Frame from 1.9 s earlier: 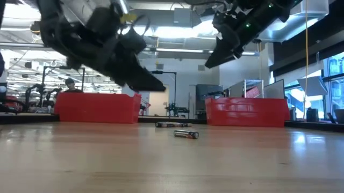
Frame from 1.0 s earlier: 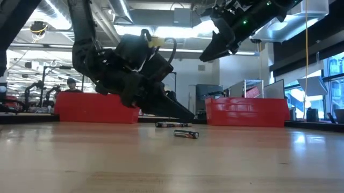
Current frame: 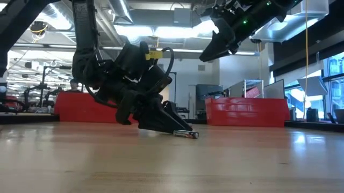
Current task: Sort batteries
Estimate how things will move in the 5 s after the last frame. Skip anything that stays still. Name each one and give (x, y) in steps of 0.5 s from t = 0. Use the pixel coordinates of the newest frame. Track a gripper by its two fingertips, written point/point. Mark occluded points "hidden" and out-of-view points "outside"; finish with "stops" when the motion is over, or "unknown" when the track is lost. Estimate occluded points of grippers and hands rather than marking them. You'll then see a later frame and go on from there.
black and silver battery: (186, 134) (186, 134) (186, 134) (186, 134) (186, 134) (156, 84) (109, 78) hidden hidden hidden hidden
robot's left gripper: (187, 135)/(180, 136) (186, 136)/(180, 137) (189, 103)/(179, 100) (189, 126)/(178, 128) (180, 136)/(178, 136) (158, 86)/(158, 86) (106, 75)/(106, 75) (95, 96)/(95, 96) (97, 104)/(98, 104) (100, 105)/(101, 105) (100, 108)/(101, 108)

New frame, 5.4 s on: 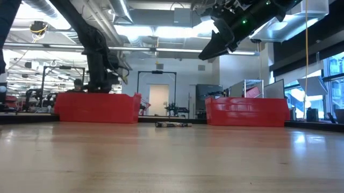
black and copper battery: (186, 125) (186, 125) (186, 125) (186, 125) (186, 125) (186, 125) (178, 125) (160, 124) (142, 125) (118, 125) (90, 126)
robot's left gripper: (100, 105)/(104, 105) (107, 64)/(111, 63) (116, 43)/(118, 39) (114, 64)/(115, 60) (117, 58)/(118, 54) (119, 51)/(121, 48) (119, 53)/(121, 49) (118, 55)/(120, 51) (118, 55)/(119, 52) (113, 69)/(114, 66) (104, 80)/(106, 78)
robot's right gripper: (199, 58)/(202, 59) (199, 58)/(202, 59) (189, 60)/(191, 62) (187, 100)/(190, 99) (188, 121)/(189, 118) (191, 127)/(191, 126) (202, 130)/(202, 130) (208, 102)/(208, 102) (156, 87)/(159, 88) (124, 100)/(134, 103) (101, 99)/(112, 103)

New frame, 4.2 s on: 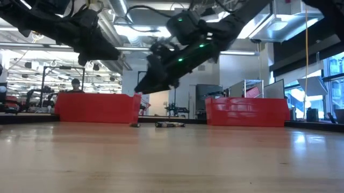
black and copper battery: (135, 125) (107, 126) (79, 127) (59, 127) (71, 127) (116, 119) (168, 99) (220, 78) hidden hidden hidden
robot's left gripper: (117, 58)/(119, 54) (109, 74)/(111, 72) (104, 80)/(106, 77) (100, 79)/(102, 76) (93, 86)/(95, 83) (91, 87)/(94, 85) (97, 80)/(100, 78) stops
robot's right gripper: (136, 91)/(144, 93) (118, 103)/(128, 106) (83, 106)/(98, 108) (59, 132)/(75, 130) (83, 137)/(84, 137) (137, 129)/(137, 128) (189, 67)/(190, 67) (223, 77)/(224, 77) (232, 94)/(232, 94) (236, 110)/(237, 110) (240, 112)/(240, 112)

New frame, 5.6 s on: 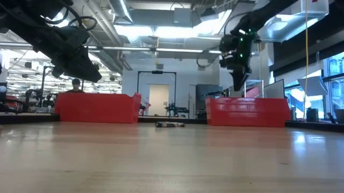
black and silver battery: (178, 125) (178, 125) (178, 125) (178, 125) (178, 125) (178, 125) (178, 125) (178, 125) (179, 125) (180, 125) (182, 105)
robot's left gripper: (98, 79)/(101, 77) (98, 79)/(101, 77) (101, 75)/(104, 73) (119, 45)/(121, 42) (129, 57)/(131, 54) (129, 67)/(132, 64) (129, 68)/(132, 66) stops
robot's right gripper: (235, 90)/(237, 90) (200, 83)/(200, 85) (172, 75)/(172, 77) (162, 54)/(163, 58) (171, 80)/(173, 81) (178, 110)/(181, 111) (177, 112)/(182, 113) (177, 121)/(181, 120) (183, 126)/(185, 125) (188, 136)/(188, 136) (194, 109)/(194, 109)

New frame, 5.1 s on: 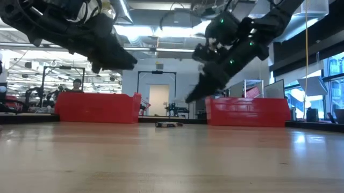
black and silver battery: (183, 100) (158, 41) (154, 12) (156, 4) (157, 2) hidden hidden hidden (118, 53) (106, 80) hidden
robot's left gripper: (134, 66)/(136, 61) (148, 35)/(149, 24) (152, 11)/outside (160, 4)/outside (163, 2)/outside outside outside (149, 10)/(149, 8) (118, 49)/(119, 48) (106, 80)/(106, 80) (98, 105)/(99, 105)
robot's right gripper: (186, 101)/(187, 101) (160, 41)/(160, 41) (159, 16)/(159, 17) (160, 8)/(160, 9) (159, 8)/(159, 9) (159, 8)/(159, 9) (159, 9)/(159, 13) (160, 34)/(165, 41) (176, 43)/(181, 49) (172, 50)/(177, 56) (172, 50)/(177, 56)

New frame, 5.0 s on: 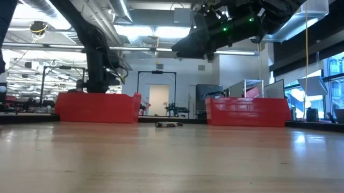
robot's left gripper: (98, 105)/(99, 105) (93, 112)/(94, 113) (94, 109)/(99, 109) (100, 74)/(106, 74) (99, 44)/(103, 41) (89, 64)/(89, 63) (27, 86)/(27, 86) outside/(2, 88) outside outside outside
robot's right gripper: (172, 50)/(177, 56) (172, 50)/(177, 56) (172, 51)/(177, 56) (172, 51)/(177, 56) (172, 49)/(177, 56) (166, 57)/(169, 64) (153, 73)/(158, 78) (156, 76)/(161, 78) (160, 77)/(164, 79) (160, 77)/(162, 80) (167, 68)/(169, 71)

